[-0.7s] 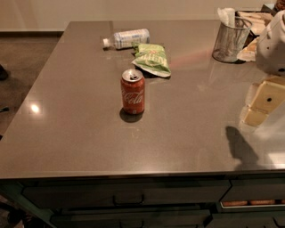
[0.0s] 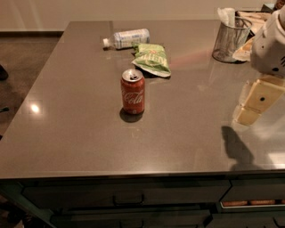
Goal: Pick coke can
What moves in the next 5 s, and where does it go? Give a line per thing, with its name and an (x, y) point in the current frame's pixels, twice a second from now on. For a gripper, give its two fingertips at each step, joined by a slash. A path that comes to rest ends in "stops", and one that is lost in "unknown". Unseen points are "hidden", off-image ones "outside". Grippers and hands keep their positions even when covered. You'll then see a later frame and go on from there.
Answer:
robot gripper with beige fingers: (239, 128)/(234, 56) (216, 129)/(221, 62) (189, 128)/(205, 67) (165, 125)/(190, 71) (147, 120)/(177, 72) (142, 119)/(173, 72) (138, 118)/(170, 72) (129, 120)/(161, 74) (120, 121)/(152, 75) (112, 115)/(145, 72) (107, 108)/(139, 70)

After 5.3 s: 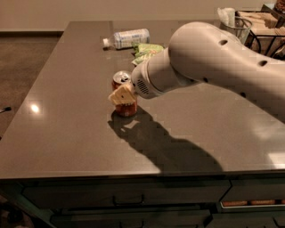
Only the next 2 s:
red coke can: (125, 94) (125, 93) (124, 93) (120, 83) (116, 73)
robot gripper with beige fingers: (111, 99)/(126, 84) (111, 98)/(126, 83) (111, 97)/(126, 83) (107, 86)/(121, 72) (102, 74)/(117, 61)

